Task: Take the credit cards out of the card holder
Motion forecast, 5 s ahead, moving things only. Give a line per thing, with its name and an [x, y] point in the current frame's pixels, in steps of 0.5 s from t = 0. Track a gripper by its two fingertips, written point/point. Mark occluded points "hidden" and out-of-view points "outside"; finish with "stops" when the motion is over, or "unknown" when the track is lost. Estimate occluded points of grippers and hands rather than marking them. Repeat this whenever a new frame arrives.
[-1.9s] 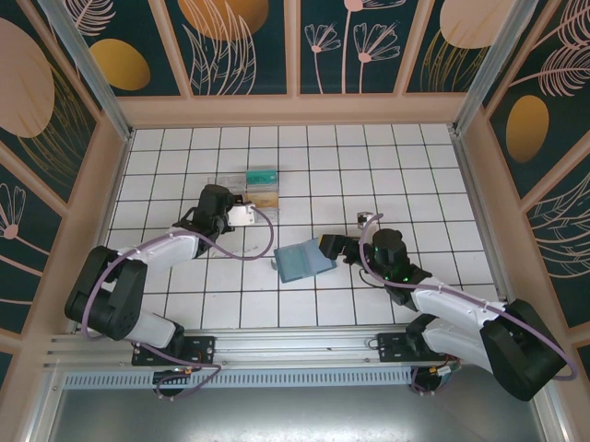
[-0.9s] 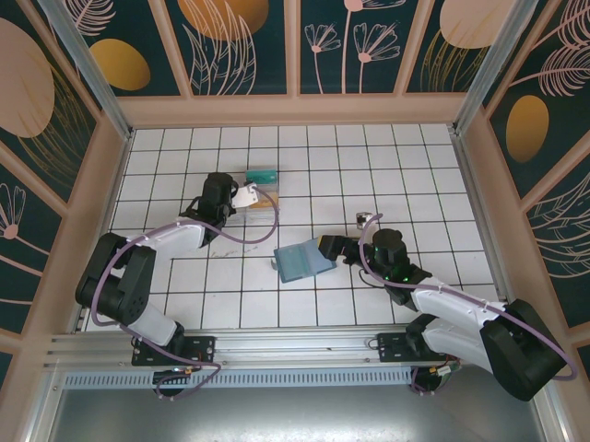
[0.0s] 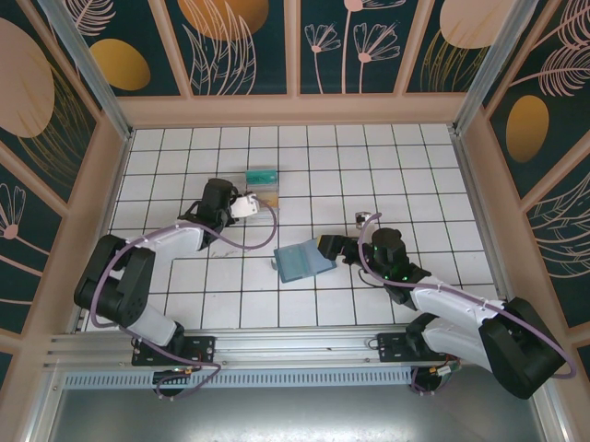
clear acrylic card organizer: [243, 195] [243, 195] [243, 195] [243, 195] [243, 195] [243, 195] [244, 197] [245, 201] [247, 204] stops
black credit card: [226, 200] [226, 200] [226, 200] [226, 200] [226, 200] [226, 200] [226, 201] [227, 204] [228, 207] [230, 210] [231, 213]
gold credit card: [261, 200] [261, 200] [261, 200] [261, 200] [261, 200] [261, 200] [261, 202] [262, 207] [262, 210] stops
teal credit card: [261, 177] [261, 177] [261, 177] [261, 177] [261, 177] [261, 177] [262, 179] [264, 183] [266, 187] stops
robot's left gripper: [225, 189]/[231, 206] [224, 180]/[229, 192] [216, 171]/[230, 191] [198, 173]/[226, 177] [179, 176]/[201, 164] [186, 182]/[197, 170] [197, 189]/[205, 178] [201, 192]/[208, 182] [203, 208]/[209, 198] [200, 213]/[210, 199] [182, 198]/[195, 183]
robot's right gripper: [320, 234]/[341, 234] [320, 234]/[341, 234] [319, 234]/[340, 233] [319, 232]/[340, 230] [305, 190]/[320, 192] [303, 168]/[309, 171] [281, 169]/[286, 171] [274, 177]/[279, 179] [274, 181]/[279, 183] [277, 180]/[283, 183] [308, 173]/[315, 176]

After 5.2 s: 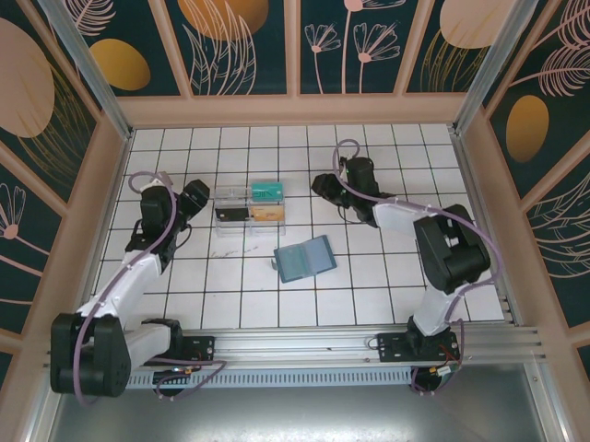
robot's left gripper: [189, 197]/[202, 184] [246, 230]/[255, 224] [281, 263]/[292, 260] [286, 263]/[294, 259] [278, 268]/[287, 264] [279, 267]/[288, 264] [280, 265]/[289, 261] [286, 266]/[298, 262] [287, 264]/[313, 256] [277, 260]/[301, 254] [279, 261]/[300, 256]
robot's right gripper: [315, 180]/[323, 183] [315, 223]/[323, 224] [324, 244]/[333, 244] [327, 256]/[332, 255] [326, 255]/[332, 255] [326, 255]/[331, 255] [326, 255]/[331, 255] [326, 255]/[331, 254] [325, 255]/[331, 254] [325, 242]/[336, 242] [322, 244]/[332, 244]

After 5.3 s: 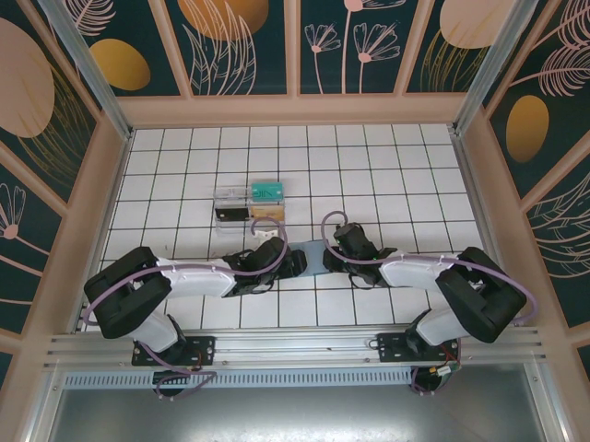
robot's left gripper: [281, 263]/[302, 258] [287, 263]/[311, 257] [287, 262]/[314, 257] [275, 258]/[297, 253] [279, 257]/[280, 257] stops
robot's right gripper: [327, 253]/[333, 253] [328, 251]/[331, 251] [328, 251]/[331, 251] [325, 241]/[332, 241] [304, 250]/[308, 250] [299, 253]/[303, 253] [297, 253]/[301, 253] [298, 253]/[299, 253] [309, 249]/[309, 249] [305, 250]/[309, 250] [302, 251]/[305, 251]

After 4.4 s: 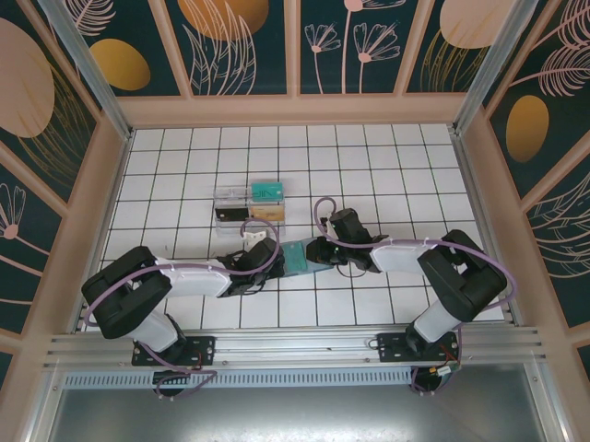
teal credit card: [295, 258] [295, 258] [294, 258] [294, 257] [310, 252] [305, 257] [301, 262] [301, 262] [303, 262] [304, 262] [308, 260]
robot's left gripper: [278, 261]/[278, 261] [278, 260]/[279, 260] [278, 260]/[279, 260] [278, 260]/[279, 260] [278, 260]/[278, 260] [276, 262]/[276, 262] [275, 261]/[276, 261] [275, 261]/[275, 261] [291, 255]/[291, 255] stops
robot's right gripper: [306, 249]/[310, 250] [302, 251]/[306, 251] [299, 251]/[302, 251] [301, 251]/[301, 251] [319, 244]/[319, 244] [317, 244]/[317, 244] [309, 252]/[311, 252] stops

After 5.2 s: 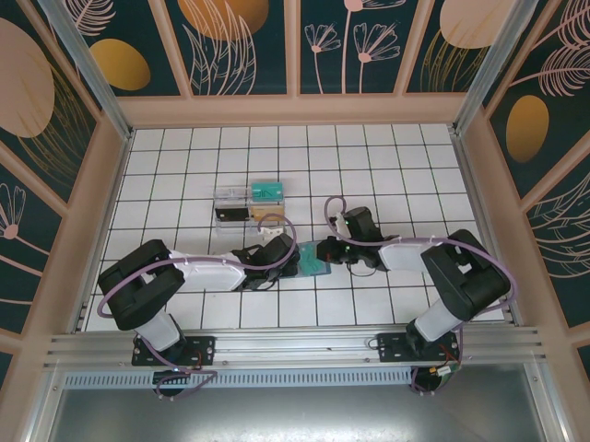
teal credit card: [310, 259] [315, 250] [312, 229] [287, 208] [262, 194] [265, 193] stops
robot's left gripper: [290, 259]/[291, 259] [289, 257]/[290, 257] [267, 231]/[288, 224] [227, 232]/[253, 222] [216, 239]/[241, 231] [202, 243]/[226, 235] [201, 245]/[226, 237] [201, 245]/[226, 237] [201, 246]/[226, 238] [200, 246]/[224, 238] [211, 249]/[237, 242]
robot's right gripper: [316, 249]/[316, 249] [323, 240]/[323, 240] [325, 222]/[326, 222] [296, 201]/[296, 201] [265, 184]/[265, 183] [264, 185]/[264, 185] [269, 183]/[269, 183] [265, 182]/[265, 182] [267, 186]/[267, 185] [267, 187]/[268, 176] [279, 184]/[289, 174]

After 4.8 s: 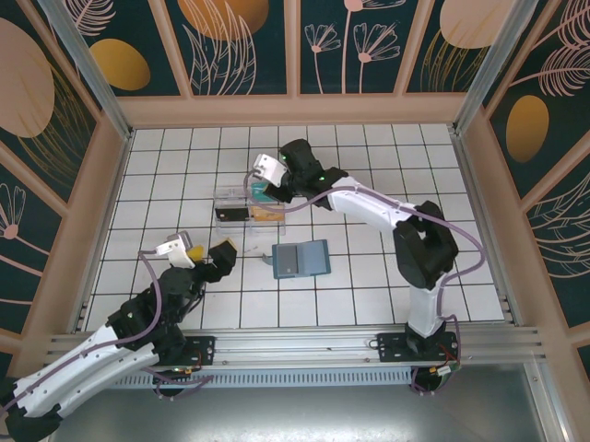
robot's left gripper: [201, 247]/[226, 239] [231, 252]/[256, 247] [270, 256]/[283, 253] [277, 263]/[290, 259] [279, 264]/[291, 261] [285, 262]/[309, 256] [291, 258]/[315, 252] [306, 253]/[325, 249] [295, 252]/[306, 249] [309, 251]/[319, 248] [307, 250]/[315, 247]
robot's right gripper: [268, 183]/[273, 170] [302, 218]/[314, 213] [323, 247]/[332, 247] [324, 251]/[332, 250] [323, 253]/[331, 252] [323, 252]/[331, 252] [330, 247]/[338, 247] [334, 241]/[343, 241] [328, 242]/[337, 242] stops

